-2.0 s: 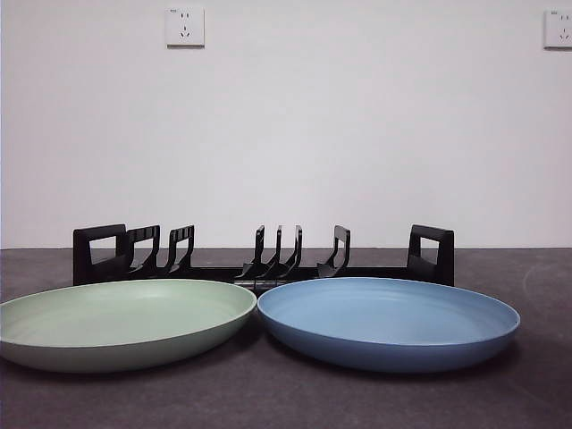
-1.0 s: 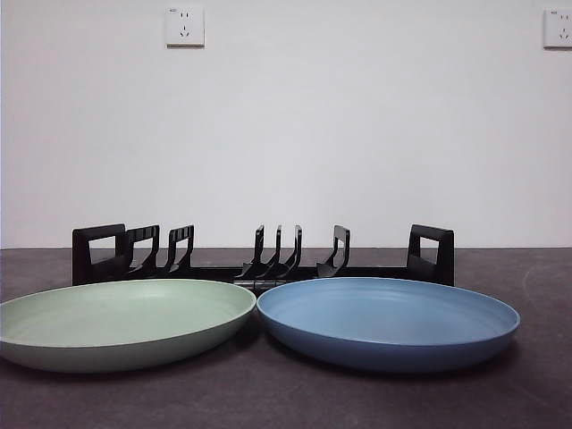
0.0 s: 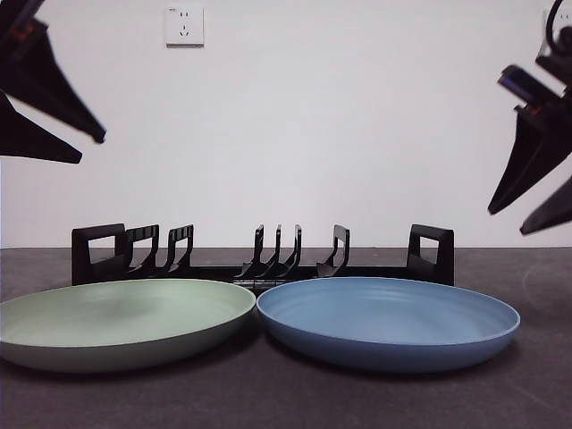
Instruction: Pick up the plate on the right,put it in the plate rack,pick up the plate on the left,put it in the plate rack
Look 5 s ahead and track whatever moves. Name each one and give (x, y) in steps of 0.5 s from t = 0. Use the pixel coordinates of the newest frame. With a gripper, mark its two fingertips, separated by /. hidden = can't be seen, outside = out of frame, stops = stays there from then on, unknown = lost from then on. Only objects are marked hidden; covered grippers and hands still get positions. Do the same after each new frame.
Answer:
blue plate: (388, 324) (389, 320) (392, 268) (371, 155) (346, 161) (322, 158) (270, 109) (200, 91) (165, 137) (166, 187) (167, 202)
left gripper: (102, 139)/(80, 159) (139, 83)/(108, 110) (171, 81)/(145, 103) (256, 87)/(245, 109) (288, 156)/(283, 203) (295, 154)/(290, 184) (292, 77)/(287, 93) (222, 38)/(217, 44) (177, 79)/(172, 81) (182, 129)/(174, 132) (178, 97)/(154, 119)
right gripper: (491, 212)/(522, 232) (477, 295)/(515, 310) (487, 264)/(497, 267) (459, 151)/(468, 154) (434, 149)/(445, 154) (436, 127)/(450, 134) (442, 58)/(471, 73) (443, 33)/(478, 50) (442, 33)/(477, 50) (442, 33)/(476, 50) (400, 45)/(432, 70)

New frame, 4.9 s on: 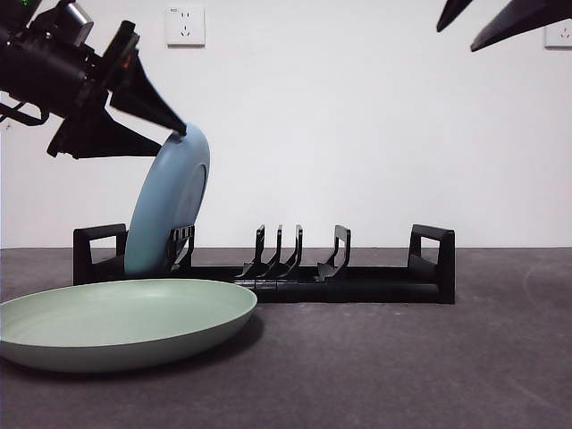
green plate: (122, 325) (122, 325) (122, 325) (115, 321) (192, 194) (229, 159) (242, 144) (327, 120) (365, 104) (347, 109) (340, 146)
left gripper: (185, 132)/(164, 152) (164, 31)/(135, 57) outside outside outside (199, 76)/(188, 100) (250, 140)/(255, 203) (352, 101)/(348, 136) (392, 64)/(384, 75) (365, 57)/(360, 57) (359, 98)/(354, 98)
right gripper: (439, 30)/(472, 49) (316, 104)/(346, 136) (243, 272)/(282, 295) (241, 320)/(253, 321) (310, 191)/(319, 192) (335, 157)/(343, 159) (345, 131)/(357, 137) (394, 62)/(423, 74) (424, 21)/(461, 38) outside outside

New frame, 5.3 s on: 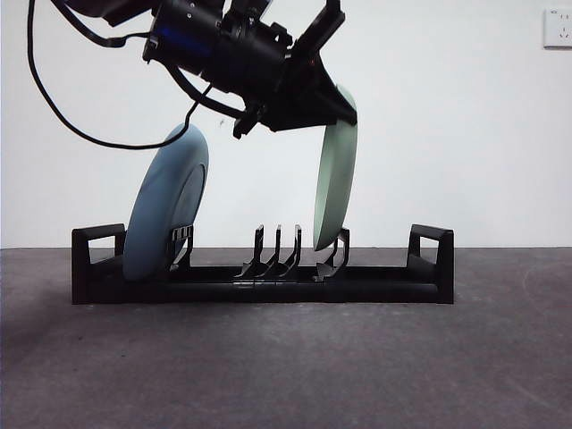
green plate: (336, 168) (323, 202) (335, 207) stops
left gripper: (355, 121)/(349, 121) (347, 159)/(341, 158) (361, 136)/(322, 157) outside outside outside outside outside outside outside outside
right gripper: outside outside outside outside outside (515, 50)/(519, 57) (538, 82)/(541, 89) stops

